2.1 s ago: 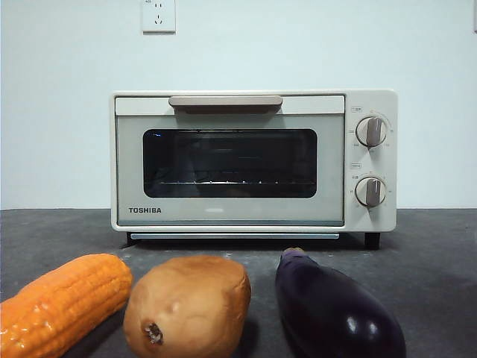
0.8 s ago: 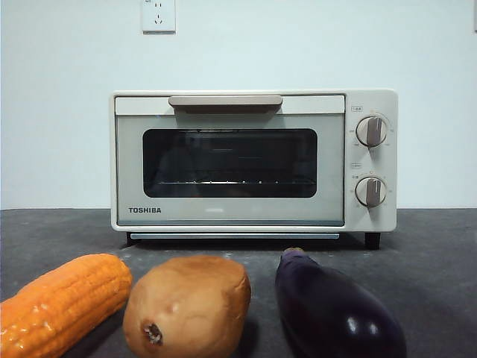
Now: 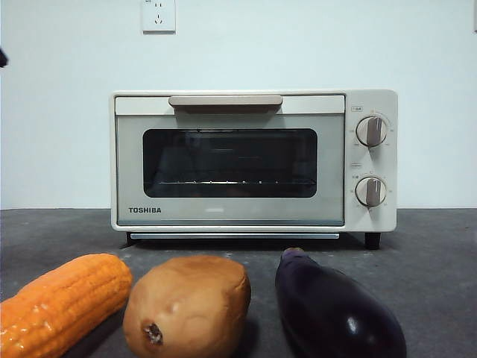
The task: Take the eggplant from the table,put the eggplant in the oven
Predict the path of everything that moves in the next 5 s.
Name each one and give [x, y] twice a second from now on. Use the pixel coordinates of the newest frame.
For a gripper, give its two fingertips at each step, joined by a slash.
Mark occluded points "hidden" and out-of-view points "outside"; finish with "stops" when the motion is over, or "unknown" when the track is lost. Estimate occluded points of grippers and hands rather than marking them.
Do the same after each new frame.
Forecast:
purple eggplant: [338, 312] [338, 312] [338, 312] [338, 312] [339, 312] [404, 229] [458, 43] hidden hidden [456, 4] [388, 45]
oven door with glass window: [230, 160] [230, 160] [230, 160] [230, 160] [230, 160] [230, 160] [230, 160] [230, 161] [227, 167] [225, 216] [225, 240]
left gripper: [3, 66]/[7, 60] [39, 66]/[43, 60] [49, 64]/[54, 58] [49, 64]/[54, 58] [48, 65]/[53, 59] [60, 62]/[64, 56] [174, 45]/[179, 40] [212, 98]/[220, 96] [212, 123]/[220, 121] [185, 106]/[193, 103] [98, 111]/[105, 107]
right gripper: outside [427, 1]/[461, 69] [344, 54]/[413, 128] [286, 222]/[377, 245] [271, 295]/[345, 289] [319, 239]/[378, 228] [470, 63]/[476, 52] outside outside outside outside

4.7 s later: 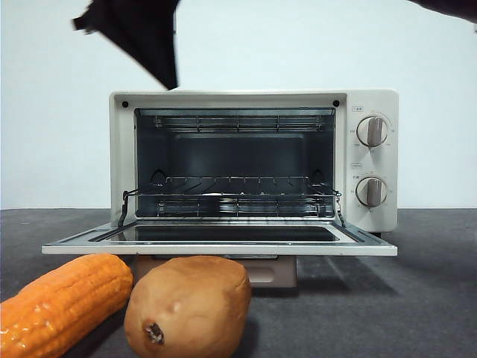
purple eggplant: [456, 4] [345, 71] [275, 135] [260, 165] [262, 170] [261, 171] [259, 171] [259, 171] [259, 168] [259, 161] [256, 160]
oven door with glass window: [225, 240] [225, 240] [225, 240] [225, 240] [225, 240] [225, 240] [225, 240] [225, 240] [226, 229] [228, 192] [230, 165]
left gripper: [169, 89]/[177, 87] [52, 124]/[59, 119] [3, 146]/[8, 140] [2, 149]/[7, 143] [3, 148]/[8, 142] [8, 192]/[15, 186] [26, 247]/[34, 241] [60, 267]/[67, 260] [73, 254]/[79, 247] [95, 207]/[100, 200] [115, 141]/[120, 135]
right gripper: outside [250, 89]/[270, 87] [237, 142]/[249, 134] [233, 179]/[239, 168] [223, 183]/[233, 168] [203, 119]/[213, 102] [188, 50]/[196, 34] outside outside outside outside

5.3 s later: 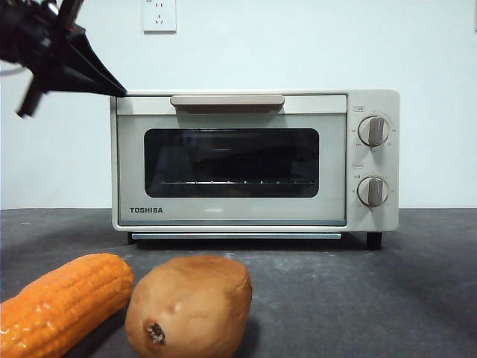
left gripper: [122, 97]/[126, 92] [77, 32]/[81, 27] [33, 91]/[37, 84] [19, 133]/[24, 125] [13, 133]/[19, 125] outside outside outside outside outside outside
right gripper: outside [394, 112]/[400, 116] [405, 105]/[410, 112] [418, 130]/[423, 139] [417, 130]/[422, 138] [418, 130]/[423, 138] [418, 130]/[422, 138] [418, 130]/[422, 138] [430, 99]/[434, 107] [449, 53]/[451, 60] outside

